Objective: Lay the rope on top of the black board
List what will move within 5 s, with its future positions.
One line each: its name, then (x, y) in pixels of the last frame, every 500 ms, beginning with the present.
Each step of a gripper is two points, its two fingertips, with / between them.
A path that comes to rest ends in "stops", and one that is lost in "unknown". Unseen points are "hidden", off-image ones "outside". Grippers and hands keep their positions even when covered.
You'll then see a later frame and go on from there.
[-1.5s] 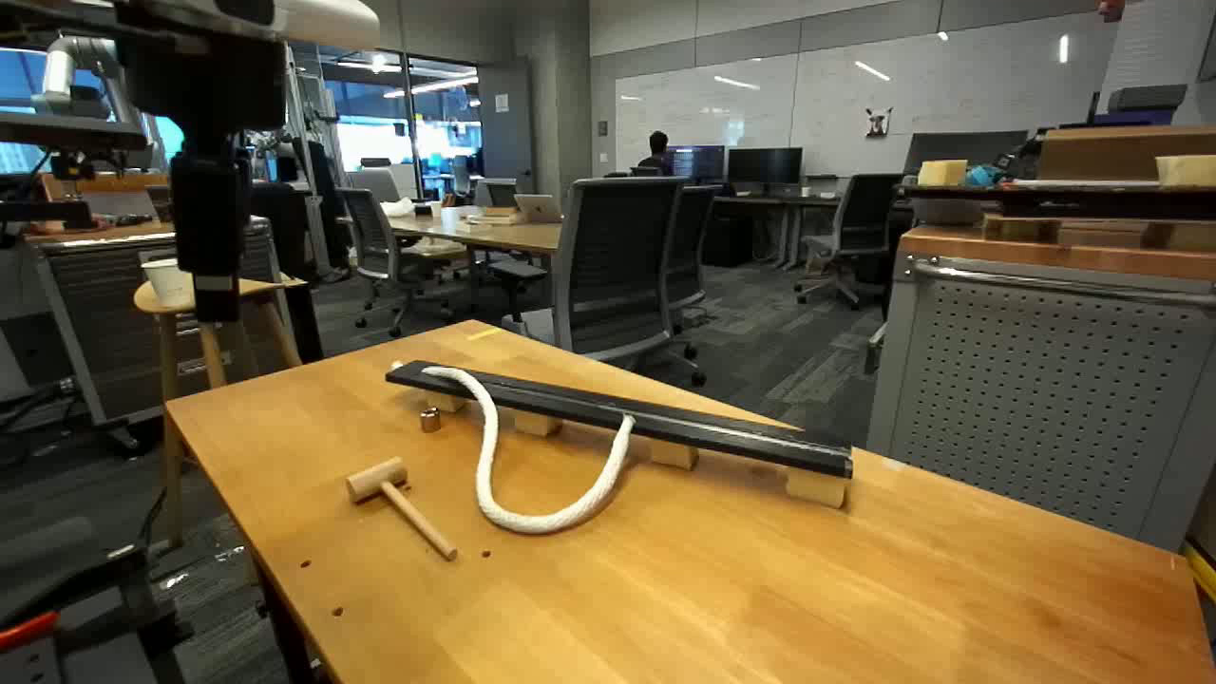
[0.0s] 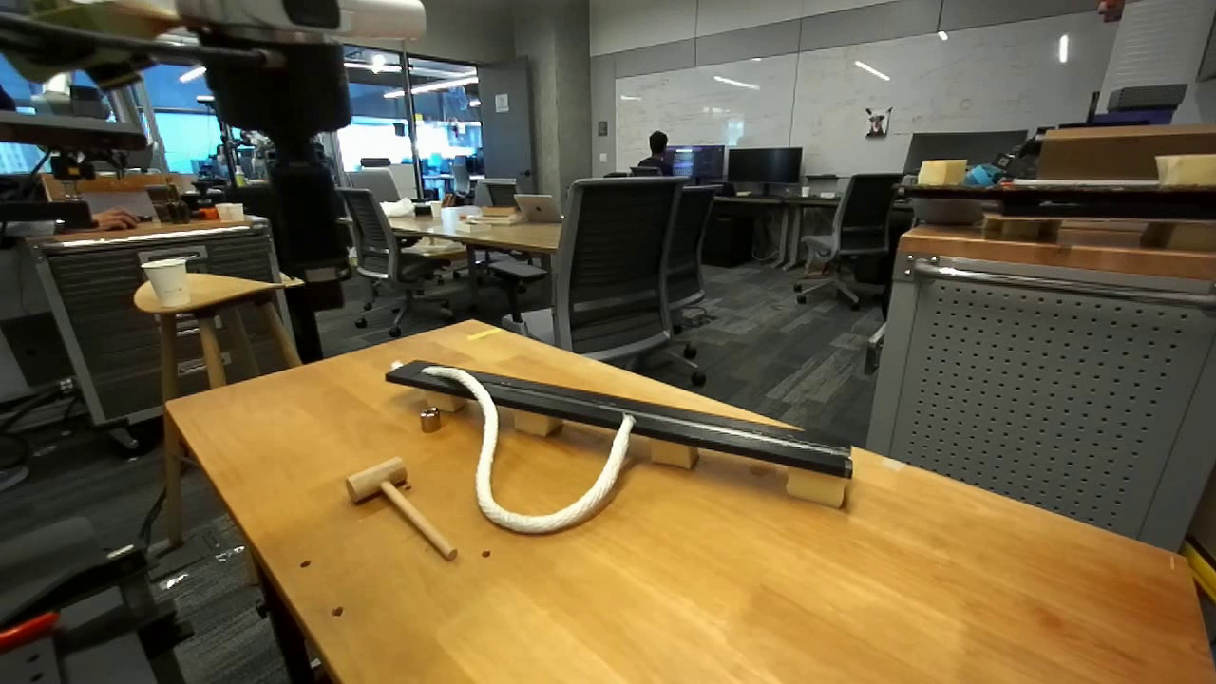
white rope: (526, 460) (526, 460) (526, 460) (526, 460) (526, 460) (526, 460) (527, 459) (537, 452) (560, 435) (586, 421) (607, 408)
gripper: (329, 309)/(318, 263) (477, 326)/(444, 293) (566, 354)/(519, 330) (641, 396)/(587, 373) (661, 446)/(606, 420) (637, 460)/(592, 436) (629, 467)/(615, 459) (635, 454)/(630, 450) (679, 420)/(675, 415) (725, 400)/(723, 395) (760, 402)/(761, 397)

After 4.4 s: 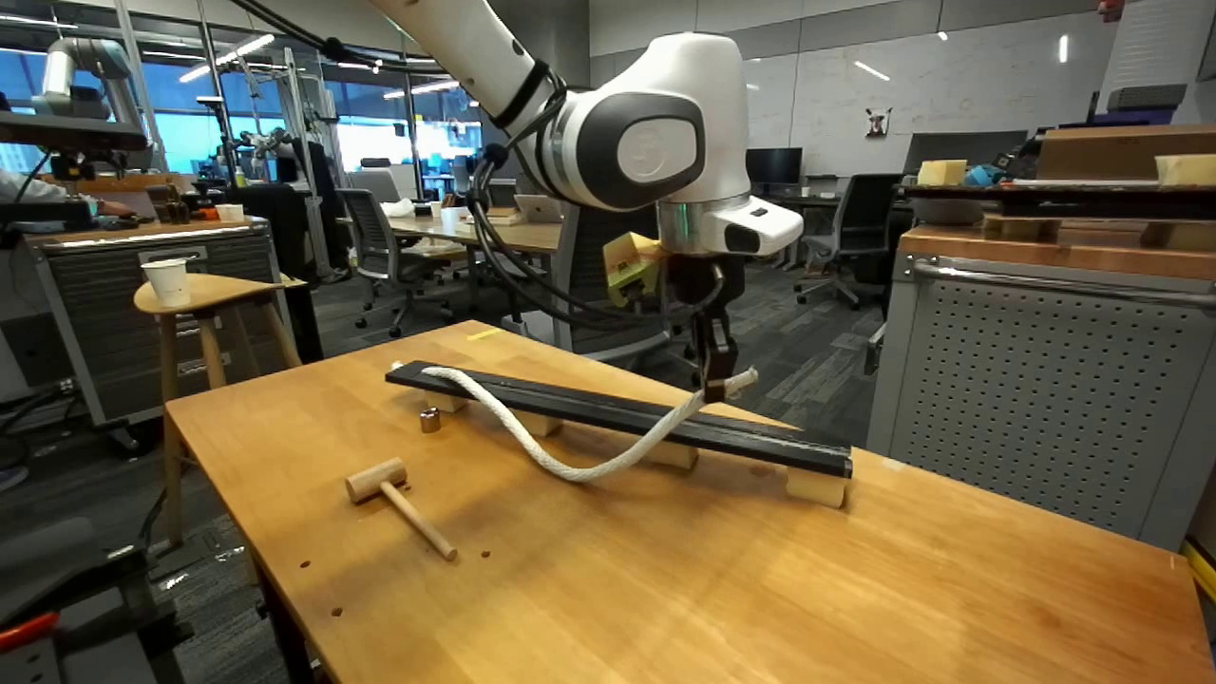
white rope: (581, 424) (605, 409) (614, 403) (620, 401) (612, 403) (615, 405) (619, 407) stops
gripper: (715, 402)/(713, 397) (757, 399)/(757, 395) (770, 408)/(772, 404) (791, 426)/(794, 421) (770, 437)/(773, 432) (775, 440)/(778, 436) (787, 448)/(790, 444) (786, 448)/(792, 440) (779, 456)/(800, 427) (774, 425)/(798, 391) (748, 353)/(763, 322)

